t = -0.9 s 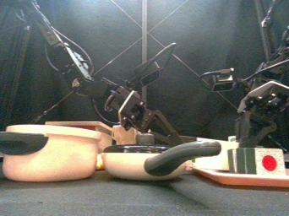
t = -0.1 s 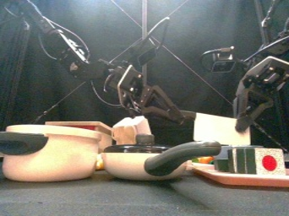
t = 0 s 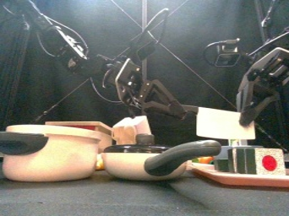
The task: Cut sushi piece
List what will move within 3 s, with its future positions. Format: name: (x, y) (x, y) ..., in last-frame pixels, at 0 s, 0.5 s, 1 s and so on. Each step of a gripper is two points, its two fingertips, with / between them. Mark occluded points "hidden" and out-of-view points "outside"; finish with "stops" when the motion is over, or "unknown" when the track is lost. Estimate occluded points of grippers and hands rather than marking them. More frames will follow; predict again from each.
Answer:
toy cleaver with white blade: (220, 121) (226, 125) (230, 130) (230, 141) (228, 150) (227, 155) (226, 154)
left gripper: (183, 118)/(186, 114) (185, 122)/(189, 118) (187, 128)/(191, 123) (188, 137)/(192, 132) (188, 143)/(192, 139) (187, 147)/(191, 142) (188, 146)/(192, 142)
right gripper: (243, 125)/(240, 120) (250, 128)/(246, 123) (256, 132)/(251, 127) (258, 145)/(252, 140) (260, 153)/(253, 148) (260, 156)/(252, 152) (259, 156)/(251, 151)

